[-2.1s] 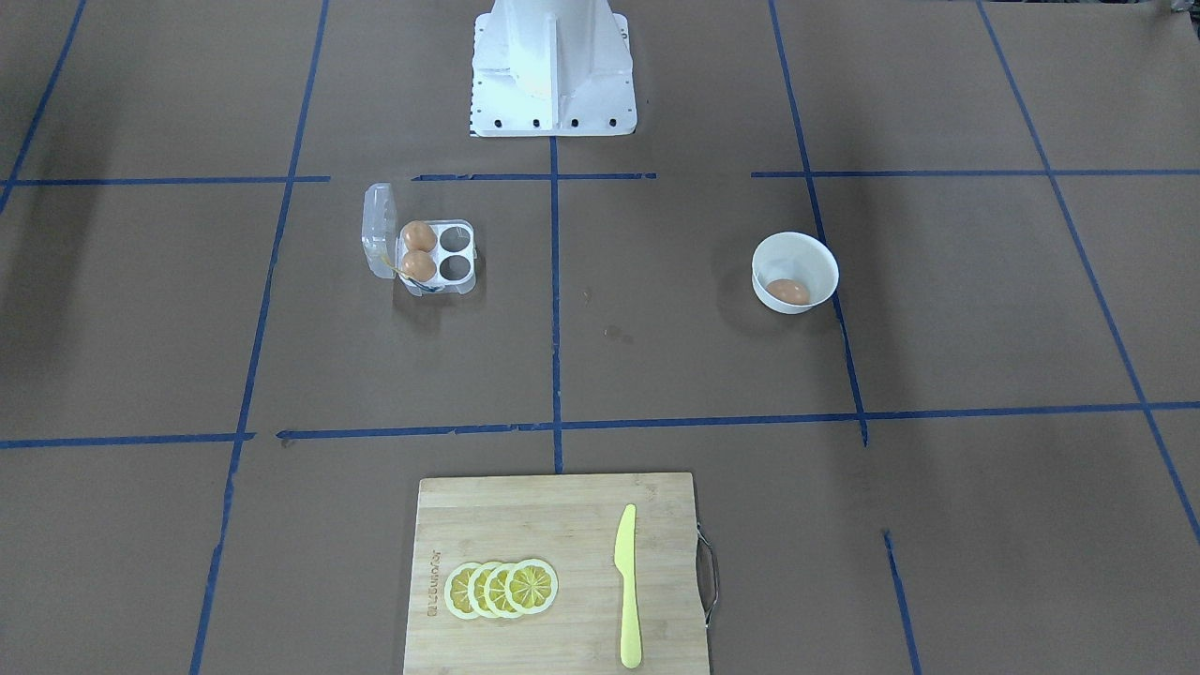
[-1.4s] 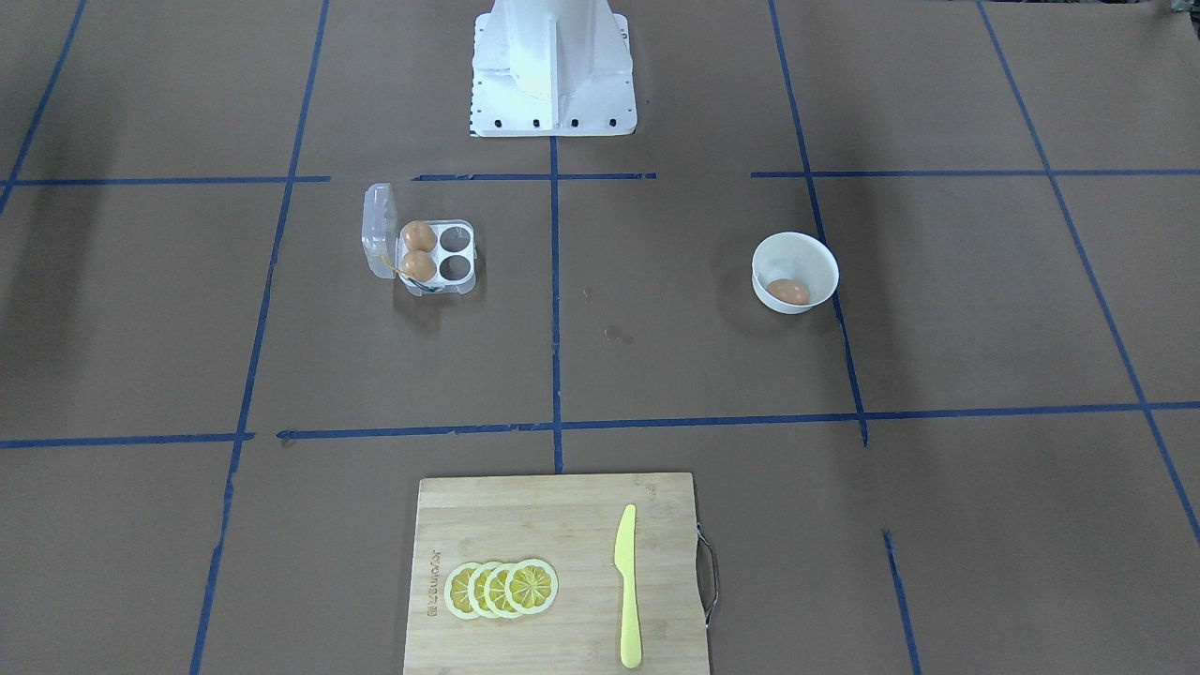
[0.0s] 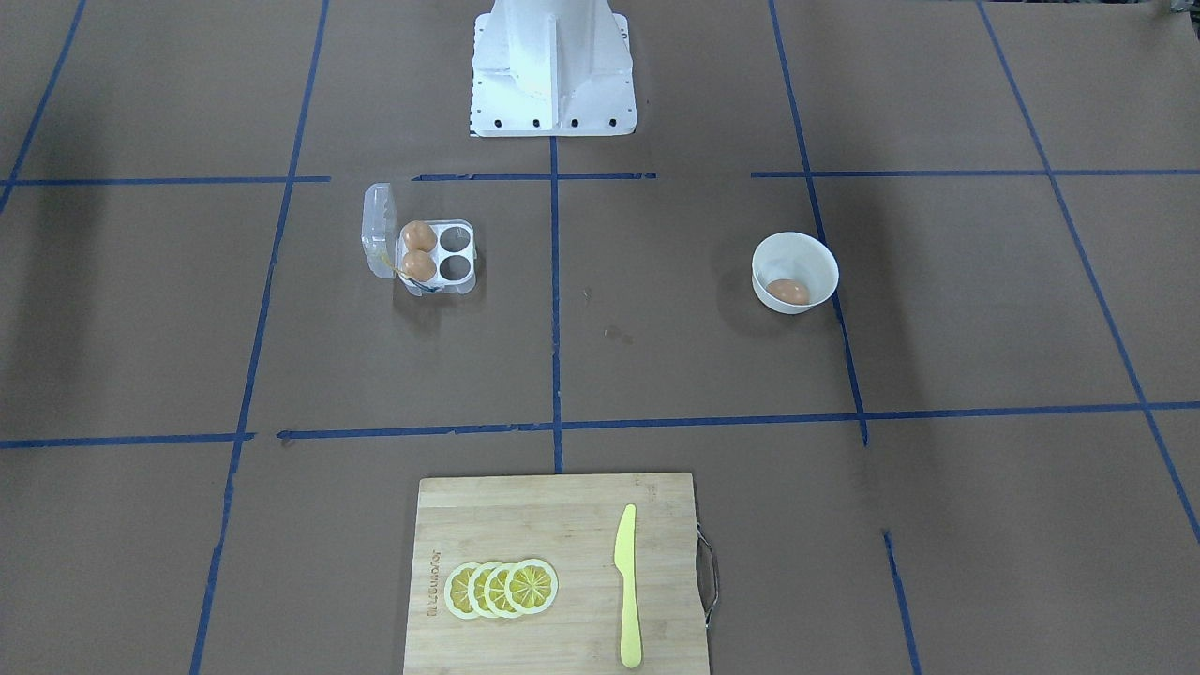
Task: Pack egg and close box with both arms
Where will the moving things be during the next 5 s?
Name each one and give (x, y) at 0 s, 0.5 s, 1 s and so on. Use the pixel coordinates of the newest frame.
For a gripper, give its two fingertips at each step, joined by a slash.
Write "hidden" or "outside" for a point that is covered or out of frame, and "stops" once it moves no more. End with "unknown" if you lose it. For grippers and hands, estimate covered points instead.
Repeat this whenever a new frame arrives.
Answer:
robot's left gripper: outside (1191, 281)/(1117, 236) (1011, 274)/(949, 242) (893, 274)/(840, 257) (831, 290)/(780, 281) (820, 296)/(772, 290) (817, 292)/(769, 284) stops

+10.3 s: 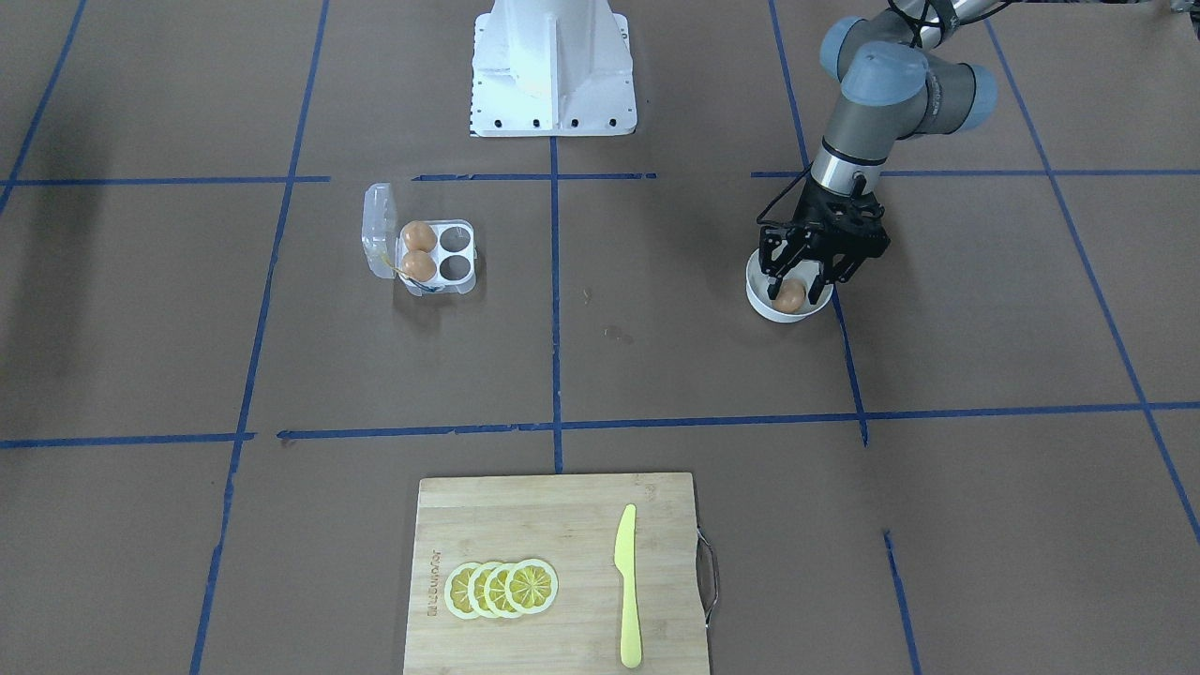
brown egg: (789, 296) (789, 296) (789, 296) (787, 290) (774, 283) (704, 269) (635, 255) (570, 246) (505, 236) (453, 227) (442, 223)
robot's left gripper: (809, 301)/(772, 296) (807, 303)/(771, 299) (804, 303)/(770, 299) (801, 300)/(770, 296) (799, 278)/(768, 271) (748, 267)/(717, 254) (627, 262)/(599, 235) (523, 233)/(503, 201) (484, 240)/(470, 212) (460, 246)/(447, 220) (447, 237)/(436, 212)

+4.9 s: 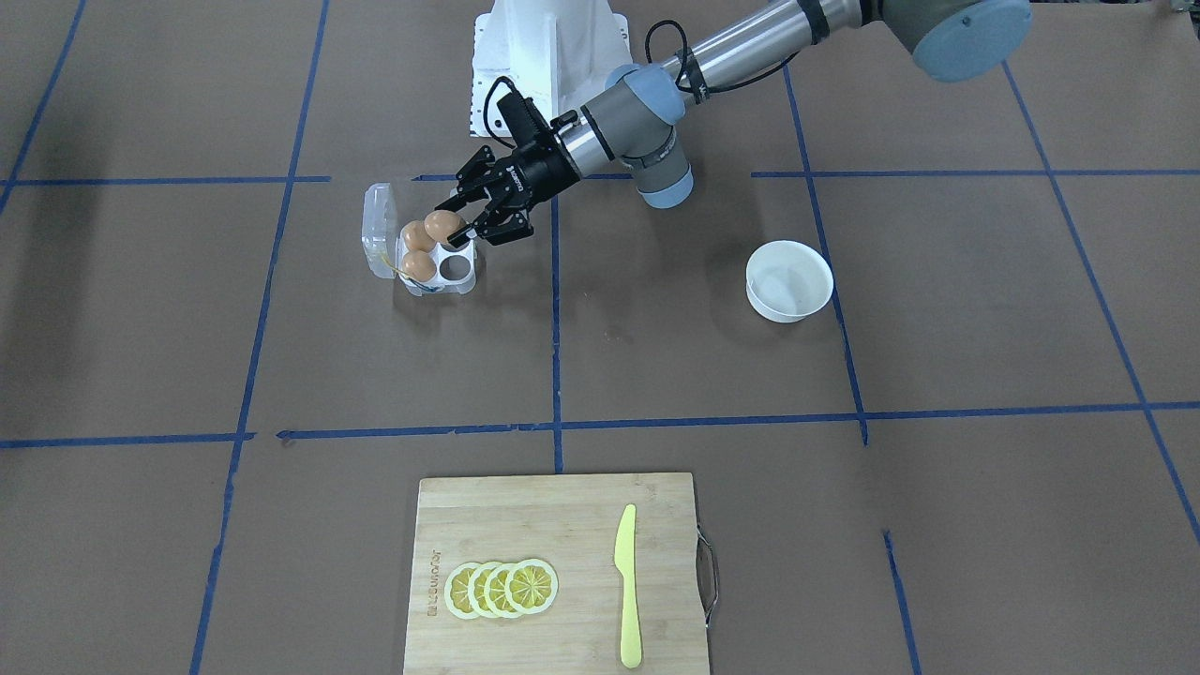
robot's left gripper: (449, 240)/(438, 215) (443, 231)/(433, 205) (442, 231)/(433, 205) (442, 231)/(433, 205) (442, 230)/(432, 203) (442, 230)/(431, 201) (439, 225)/(427, 195) (423, 215)/(410, 182) (508, 244)/(481, 198) (678, 300)/(620, 247) (936, 370)/(856, 325)

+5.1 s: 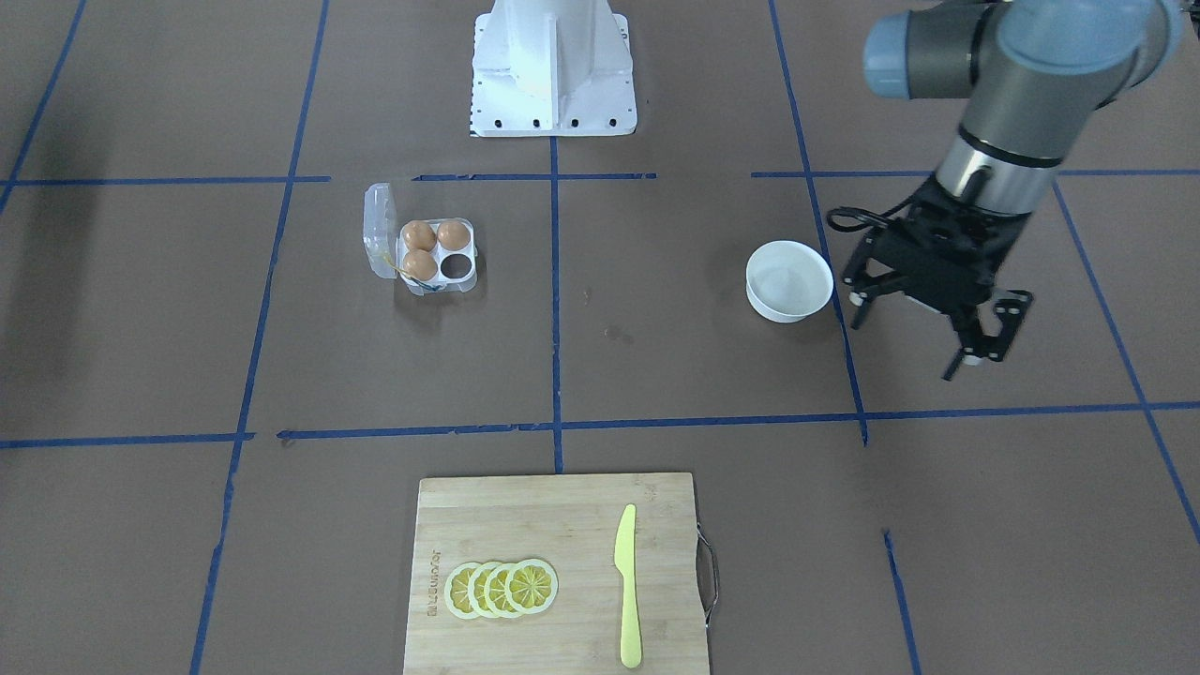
robot's left gripper: (976, 374)/(891, 329) outside/(1188, 337) outside outside outside outside outside outside outside outside outside
robot's right gripper: outside outside outside (35, 233)/outside (237, 224)/(169, 243) (398, 226)/(337, 244) (446, 216)/(385, 233) (379, 231)/(308, 244) (186, 260)/(101, 282) outside outside

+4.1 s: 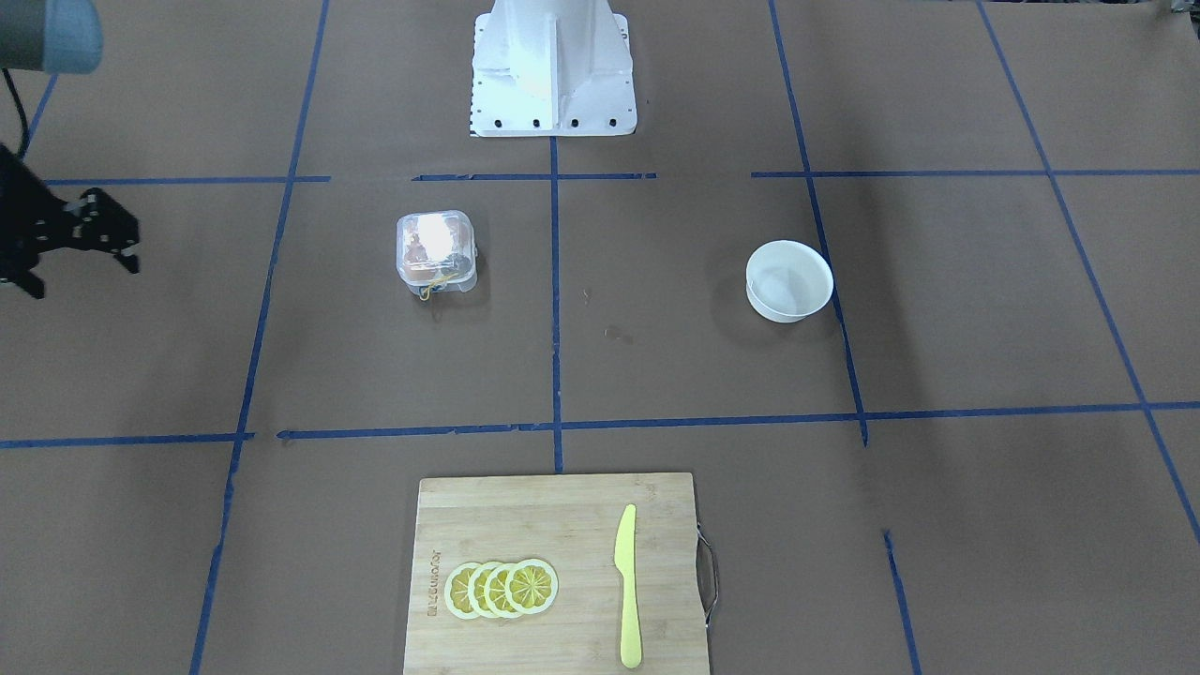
robot's right gripper: (127, 267)/(37, 291) outside outside outside stops

